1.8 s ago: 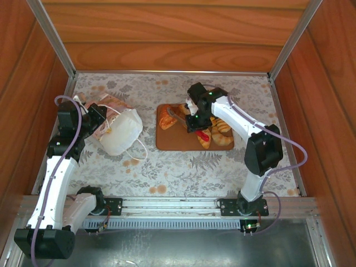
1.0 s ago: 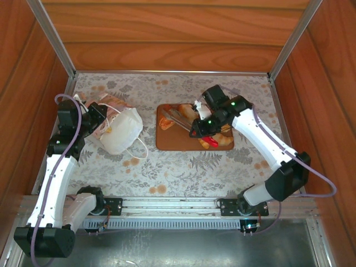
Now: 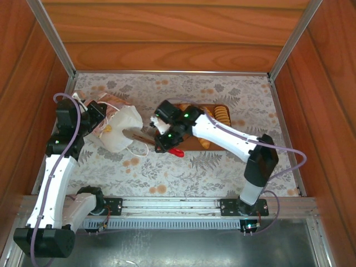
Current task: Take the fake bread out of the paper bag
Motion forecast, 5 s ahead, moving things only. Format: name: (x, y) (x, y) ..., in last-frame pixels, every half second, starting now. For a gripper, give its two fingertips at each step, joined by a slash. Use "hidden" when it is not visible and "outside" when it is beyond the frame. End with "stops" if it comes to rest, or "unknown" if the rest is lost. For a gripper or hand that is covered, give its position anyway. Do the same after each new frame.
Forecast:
red-handled metal tongs: (152, 142) (138, 141) (128, 140) (122, 137) (125, 136) (129, 134) (132, 133) (131, 133) (126, 135) (124, 136) (134, 135)
robot's right gripper: (156, 152)/(161, 149) (146, 149)/(150, 143) (141, 144)/(144, 137) (137, 141)/(139, 135) (138, 139)/(140, 135) (145, 139)/(148, 136) (143, 147)/(148, 143) (135, 139)/(141, 137) (129, 144)/(136, 144) (124, 144)/(128, 144) (140, 140)/(142, 140)

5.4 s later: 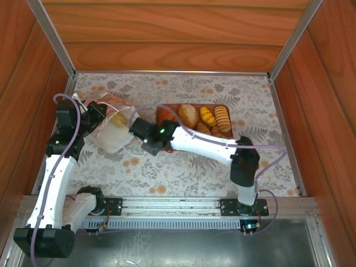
paper bag: (109, 120) (109, 120) (109, 120) (109, 120) (109, 120) (109, 120) (109, 120) (109, 120) (107, 121) (100, 129) (96, 133)
red-handled metal tongs: (142, 135) (140, 144) (138, 146) (135, 145) (133, 144) (144, 144) (158, 145) (172, 145) (188, 146) (198, 150) (201, 150)
golden striped croissant: (115, 118) (114, 131) (115, 137) (115, 137) (116, 138) (123, 136) (132, 134) (140, 132) (151, 132) (162, 136) (170, 140)
robot's left gripper: (106, 105)/(106, 105) (106, 105)/(106, 105) (106, 105)/(106, 105) (106, 105)/(106, 105) (106, 105)/(106, 105) (106, 105)/(106, 105) (106, 106)/(106, 105) (106, 105)/(106, 105) (102, 105)/(102, 105) (93, 119)/(93, 119) (83, 123)/(83, 122)
robot's right gripper: (152, 141)/(154, 139) (151, 154)/(152, 148) (148, 149)/(151, 144) (142, 151)/(148, 146) (136, 152)/(143, 147) (143, 151)/(146, 149) (160, 150)/(163, 147) (176, 153)/(178, 150) (191, 154)/(194, 151) (204, 155)/(206, 151) (208, 154)/(210, 151)

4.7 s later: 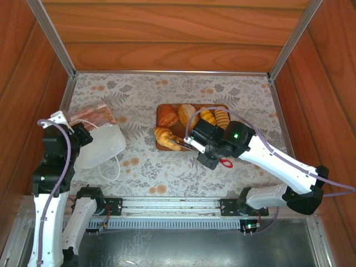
paper bag: (95, 134) (96, 133) (96, 132) (97, 131) (98, 130) (101, 126) (103, 121) (113, 109) (126, 93) (137, 83) (145, 78)
red-handled metal tongs: (200, 151) (202, 150) (205, 148) (208, 146) (209, 143) (207, 138) (204, 128) (205, 117) (211, 115) (216, 113) (219, 111)
golden striped croissant: (167, 139) (173, 142) (178, 142) (180, 139) stops
robot's left gripper: (82, 123)/(82, 123) (86, 122)/(86, 122) (85, 120)/(85, 119) (85, 118)/(85, 118) (90, 116)/(90, 116) (95, 112)/(95, 112) (102, 94)/(102, 94) (109, 70)/(109, 69) (114, 48)/(114, 48) (129, 32)/(129, 32) (132, 43)/(132, 43)
robot's right gripper: (205, 157)/(207, 154) (208, 154)/(210, 151) (209, 152)/(212, 148) (213, 150)/(216, 144) (215, 149)/(218, 144) (213, 148)/(216, 143) (209, 137)/(213, 133) (206, 127)/(211, 124) (212, 124)/(218, 122) (216, 121)/(222, 120) (218, 121)/(224, 120)

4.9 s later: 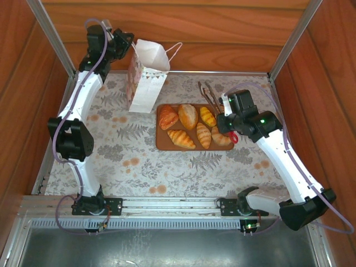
paper bag: (146, 77) (143, 80) (140, 82) (133, 83) (130, 84) stops
red-handled metal tongs: (219, 111) (219, 112) (220, 112) (221, 111) (224, 110) (232, 109) (248, 112) (249, 115) (249, 119) (247, 122) (247, 122)
robot's left gripper: (132, 35)/(132, 35) (121, 56)/(121, 56) (112, 63)/(112, 63) (104, 68)/(105, 66) (101, 78)/(107, 68) (98, 100)/(110, 87) (98, 117)/(112, 107) (92, 121)/(109, 112) (90, 127)/(108, 120) (87, 129)/(105, 121) (86, 129)/(105, 121)
robot's right gripper: (218, 121)/(224, 120) (218, 121)/(224, 120) (218, 121)/(224, 120) (218, 121)/(224, 120) (221, 120)/(227, 120) (228, 118)/(234, 118) (247, 120)/(252, 122) (246, 122)/(251, 125) (246, 126)/(251, 128) (244, 131)/(250, 132) (243, 130)/(251, 130)

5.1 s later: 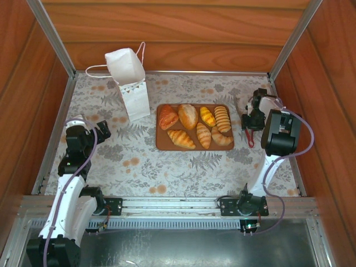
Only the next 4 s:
robot's left gripper: (86, 129)/(105, 121) (87, 130)/(105, 122) (81, 132)/(99, 122) (80, 126)/(101, 120) (85, 127)/(105, 123) (88, 122)/(107, 119) (92, 117)/(111, 116) stops
robot's right gripper: (243, 130)/(252, 131) (243, 129)/(258, 131) (251, 123)/(271, 130) (239, 125)/(257, 130) (230, 120)/(249, 122) (231, 117)/(249, 120) stops

